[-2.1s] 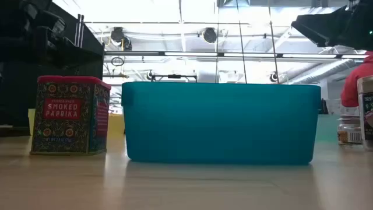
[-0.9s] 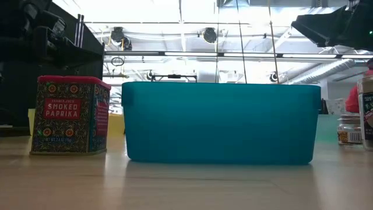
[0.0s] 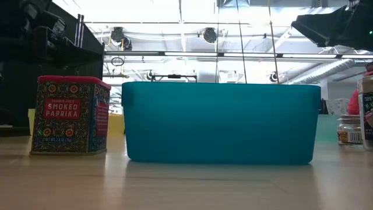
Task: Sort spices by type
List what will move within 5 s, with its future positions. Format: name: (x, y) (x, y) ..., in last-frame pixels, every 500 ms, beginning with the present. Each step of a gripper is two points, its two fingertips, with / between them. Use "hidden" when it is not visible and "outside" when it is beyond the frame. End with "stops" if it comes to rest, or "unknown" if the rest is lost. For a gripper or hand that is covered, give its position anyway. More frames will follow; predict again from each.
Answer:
robot's left gripper: (100, 60)/(100, 59) (100, 60)/(100, 59) (100, 60)/(100, 59) (100, 60)/(100, 59) (100, 60)/(100, 59) (100, 60)/(100, 59) (100, 60)/(100, 60) (91, 17)/(90, 15) (105, 20)/(105, 18) (123, 2)/(123, 0) (128, 2)/(128, 1)
robot's right gripper: (296, 19)/(292, 24) (296, 19)/(292, 24) (296, 19)/(292, 24) (296, 19)/(292, 24) (296, 19)/(292, 24) (296, 19)/(292, 24) (296, 19)/(292, 24) (293, 12)/(288, 27) (262, 14)/(267, 27) (249, 15)/(256, 27) (249, 16)/(255, 27)

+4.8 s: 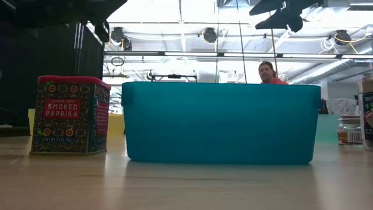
robot's left gripper: (127, 0)/outside (130, 6)/(129, 5) (131, 5)/(130, 3) (133, 28)/(133, 27) (136, 10)/(136, 9) (135, 18)/(135, 18) (129, 18)/(129, 18) stops
robot's right gripper: (249, 16)/(255, 27) (249, 16)/(255, 27) (229, 11)/(237, 25) (222, 19)/(231, 28) (207, 35)/(213, 40) (190, 55)/(195, 58) (192, 75)/(193, 76) (188, 104)/(190, 102) (189, 113)/(191, 110) (190, 112)/(191, 111) (187, 110)/(188, 109)

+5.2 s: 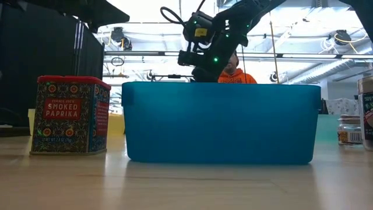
robot's right gripper: (186, 108)/(187, 107) (182, 91)/(182, 91) (181, 89)/(182, 89) (191, 70)/(193, 71) (214, 76)/(217, 77) (214, 80)/(218, 81) (205, 75)/(210, 78) (206, 92)/(212, 93) (214, 104)/(219, 104) (214, 111)/(219, 110) (213, 111)/(220, 110)

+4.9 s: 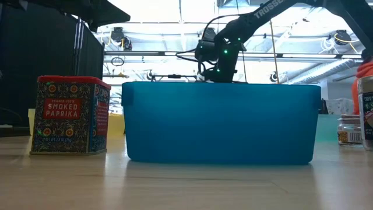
robot's right gripper: (213, 111)/(219, 110) (210, 107)/(220, 107) (195, 101)/(197, 101) (205, 106)/(205, 106) (208, 114)/(208, 114) (210, 113)/(210, 113) (222, 104)/(222, 104) (226, 106)/(226, 106) (224, 111)/(224, 111) (223, 111)/(223, 111) (226, 102)/(226, 102)

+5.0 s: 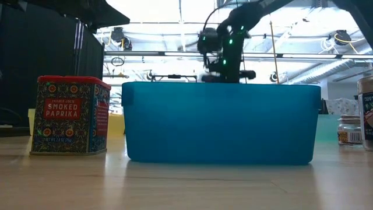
robot's left gripper: (129, 22)/(129, 22) (129, 24)/(129, 23) (129, 16)/(129, 15) outside (146, 5)/(146, 4) (105, 25)/(105, 25) (81, 48)/(80, 45) (93, 60)/(87, 57) (98, 67)/(93, 62) (91, 98)/(85, 96) (92, 107)/(86, 105)
robot's right gripper: (226, 102)/(226, 102) (217, 65)/(217, 65) (214, 37)/(214, 37) (210, 24)/(210, 24) (210, 28)/(210, 28) (215, 40)/(215, 40) (215, 41)/(215, 41) (217, 44)/(217, 44) stops

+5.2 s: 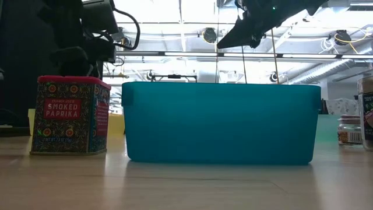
glass spice jar: hidden hidden (109, 63) (105, 85) (110, 101) (114, 101) (112, 112) stops
robot's left gripper: (92, 107)/(87, 105) (103, 87)/(97, 81) (106, 63)/(110, 62) (104, 87)/(112, 87) (107, 97)/(115, 98) (108, 97)/(117, 97) (104, 108)/(113, 108) (103, 109)/(112, 109) stops

